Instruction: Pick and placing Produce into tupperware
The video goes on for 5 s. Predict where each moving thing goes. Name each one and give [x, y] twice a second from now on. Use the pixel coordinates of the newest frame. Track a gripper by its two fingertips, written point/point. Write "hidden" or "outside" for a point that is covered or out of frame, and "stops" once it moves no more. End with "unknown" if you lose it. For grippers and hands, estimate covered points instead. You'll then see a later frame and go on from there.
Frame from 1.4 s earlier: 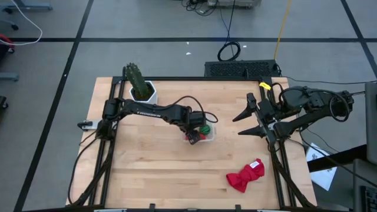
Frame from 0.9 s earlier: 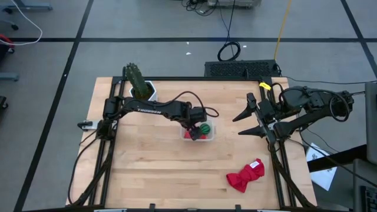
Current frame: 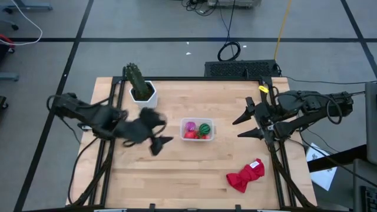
robot's left gripper: [169, 122]/[175, 137] [143, 126]/[151, 141] [149, 129]/[154, 143] [156, 125]/[159, 138] [149, 123]/[149, 137] [149, 124]/[149, 137] [152, 117]/[152, 130] [152, 115]/[152, 128] [152, 116]/[152, 128] [152, 116]/[152, 128] [151, 111]/[153, 122]
robot's right gripper: [237, 136]/[233, 125] [261, 129]/[255, 119] [249, 140]/[243, 131] [240, 137]/[236, 128] [254, 138]/[247, 130] [256, 138]/[249, 130] [252, 140]/[246, 132] [249, 133]/[244, 124] [251, 134]/[246, 125] [240, 126]/[237, 118] [238, 117]/[238, 109]

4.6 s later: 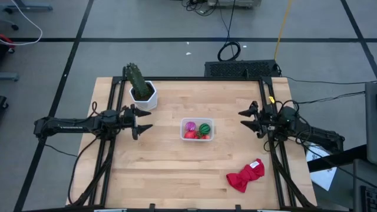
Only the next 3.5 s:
robot's left gripper: [152, 114]/[153, 126] [150, 109]/[153, 120] [148, 104]/[152, 115] [147, 105]/[152, 114] [148, 108]/[152, 116] stops
robot's right gripper: [239, 123]/[237, 116] [237, 116]/[238, 109] stops

